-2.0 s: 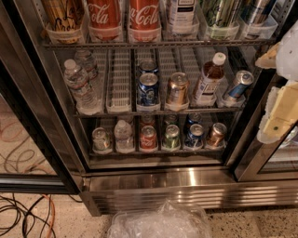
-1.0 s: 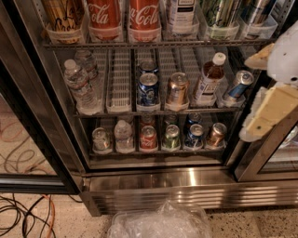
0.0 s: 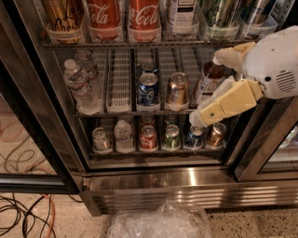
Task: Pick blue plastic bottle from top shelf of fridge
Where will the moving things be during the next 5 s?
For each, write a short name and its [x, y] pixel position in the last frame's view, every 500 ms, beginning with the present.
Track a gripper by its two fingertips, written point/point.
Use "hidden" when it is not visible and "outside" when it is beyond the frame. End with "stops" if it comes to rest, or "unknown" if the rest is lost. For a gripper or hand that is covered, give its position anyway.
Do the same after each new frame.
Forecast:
robot gripper with yellow fingers: [192, 119]/[215, 56] [189, 117]/[213, 53] [168, 117]/[206, 56] [136, 114]/[193, 59] [121, 104]/[188, 54] [120, 90]/[193, 43] [122, 67]/[203, 26] [124, 33]/[213, 1] [119, 13]/[205, 0] [120, 7]/[205, 0] [131, 9]/[206, 2]

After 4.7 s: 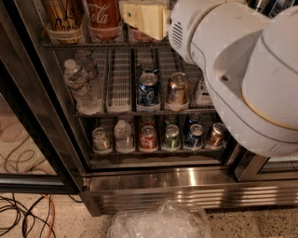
robot gripper with yellow fingers: [121, 5]/[205, 0] [135, 12]/[207, 3] [150, 19]/[210, 7] [156, 23]/[206, 13] [160, 21]/[206, 13] [163, 17]/[206, 10] [165, 13]/[206, 7] [162, 11]/[200, 5] [162, 10]/[201, 3] [163, 7]/[202, 1] [164, 7]/[201, 0]

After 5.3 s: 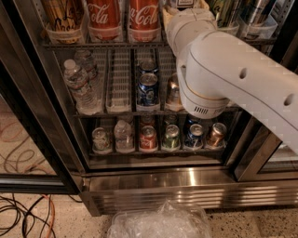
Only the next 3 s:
tea bottle with blue label: [181, 8] [180, 3] [178, 4] [175, 7] [173, 9] [173, 34] [173, 59]
robot gripper with yellow fingers: [165, 7]/[200, 0] [165, 2]/[198, 0] [161, 5]/[197, 0] [157, 13]/[195, 1] [153, 21]/[194, 2] [152, 52]/[192, 37] [151, 83]/[190, 72]

